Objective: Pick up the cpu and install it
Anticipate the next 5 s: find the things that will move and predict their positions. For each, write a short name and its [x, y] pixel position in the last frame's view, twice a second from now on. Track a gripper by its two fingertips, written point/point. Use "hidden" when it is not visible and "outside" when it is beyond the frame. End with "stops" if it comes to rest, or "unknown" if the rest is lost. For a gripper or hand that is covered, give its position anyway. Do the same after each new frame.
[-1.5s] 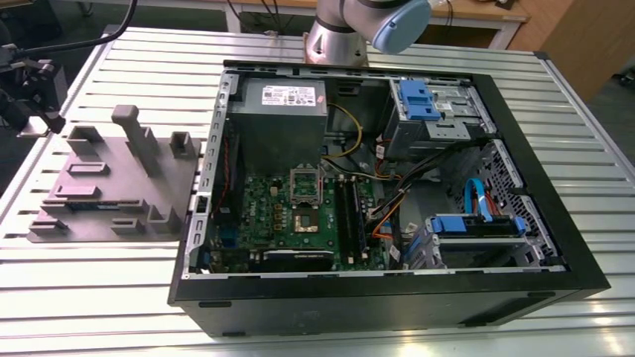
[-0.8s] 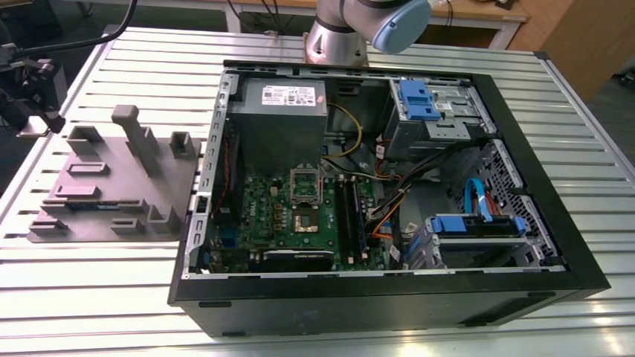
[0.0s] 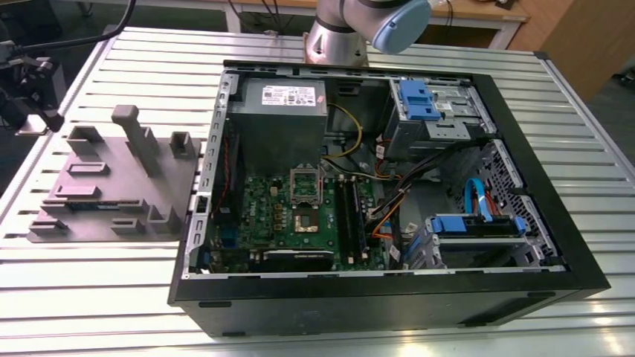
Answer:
square silver CPU: [34, 125] [31, 122] [27, 117] [25, 115] [24, 115] [23, 114] [23, 113] stops
gripper: [63, 135]/[33, 135] [62, 133]/[32, 133] [60, 131]/[30, 131] [55, 126]/[25, 125] [55, 125]/[24, 124] [54, 124]/[23, 123] [53, 123]/[22, 122] stops

